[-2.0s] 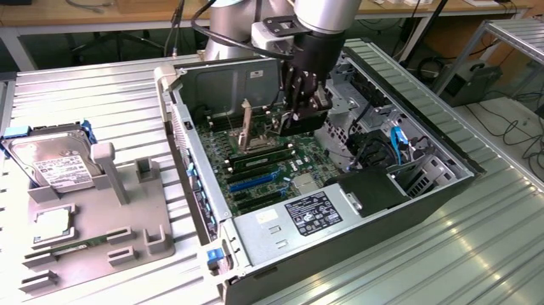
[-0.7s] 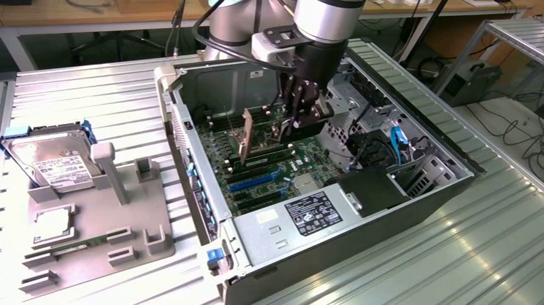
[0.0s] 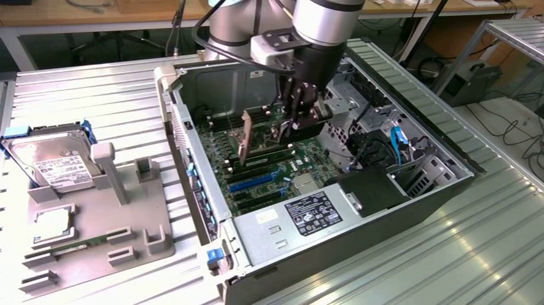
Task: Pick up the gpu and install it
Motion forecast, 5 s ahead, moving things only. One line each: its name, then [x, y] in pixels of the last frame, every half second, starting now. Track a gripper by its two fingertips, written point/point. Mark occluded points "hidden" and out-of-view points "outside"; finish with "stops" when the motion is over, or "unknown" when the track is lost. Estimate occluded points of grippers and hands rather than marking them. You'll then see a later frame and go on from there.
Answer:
graphics card with metal bracket: [285, 133] [283, 135] [281, 137] [278, 140] [275, 144] [272, 147] [268, 149] [265, 152] [262, 154] [259, 156] [255, 159]
black robot gripper: [303, 129]/[301, 124] [302, 130]/[299, 125] [300, 133]/[297, 128] [296, 136]/[294, 131] [293, 139]/[290, 134] [289, 143]/[287, 138] [286, 145]/[283, 140] [282, 148]/[279, 143] [278, 151]/[276, 146] [275, 154]/[272, 149] [271, 157]/[268, 152]

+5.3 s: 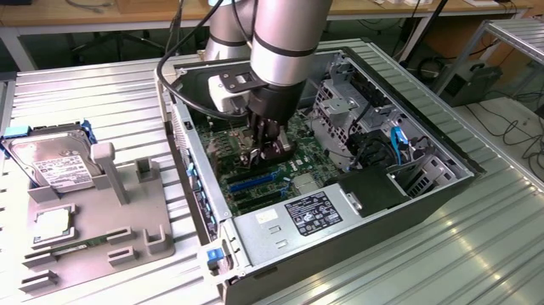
graphics card with metal bracket: [253, 160] [251, 163] [251, 166] [251, 167] [251, 169] stops
black robot gripper: [269, 158]/[266, 153] [267, 162]/[264, 156] [266, 165]/[264, 160] [266, 166]/[263, 161] [265, 168]/[262, 163] [264, 170]/[262, 165] stops

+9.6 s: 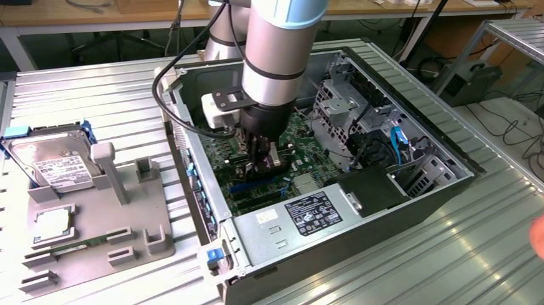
black robot gripper: [262, 171]/[259, 166] [262, 172]/[259, 167] [262, 173]/[259, 168] [262, 174]/[259, 169] [262, 175]/[259, 170] [262, 174]/[260, 168] [263, 172]/[260, 165] [264, 170]/[261, 163] [264, 168]/[261, 160] [269, 163]/[266, 158] [275, 159]/[273, 155]

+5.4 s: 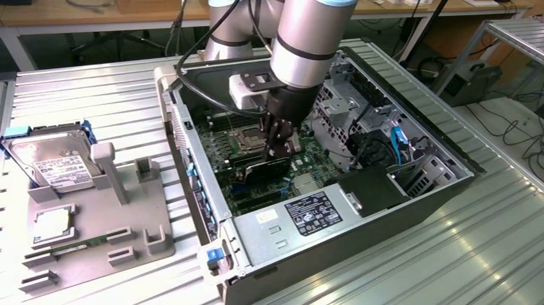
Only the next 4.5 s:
black robot gripper: [280, 157]/[278, 153] [280, 157]/[278, 153] [274, 158]/[273, 155] [267, 161]/[265, 157] [257, 165]/[255, 161] [253, 166]/[252, 163] [255, 166]/[254, 163] [265, 161]/[263, 158] [273, 158]/[271, 154] [280, 155]/[278, 152]

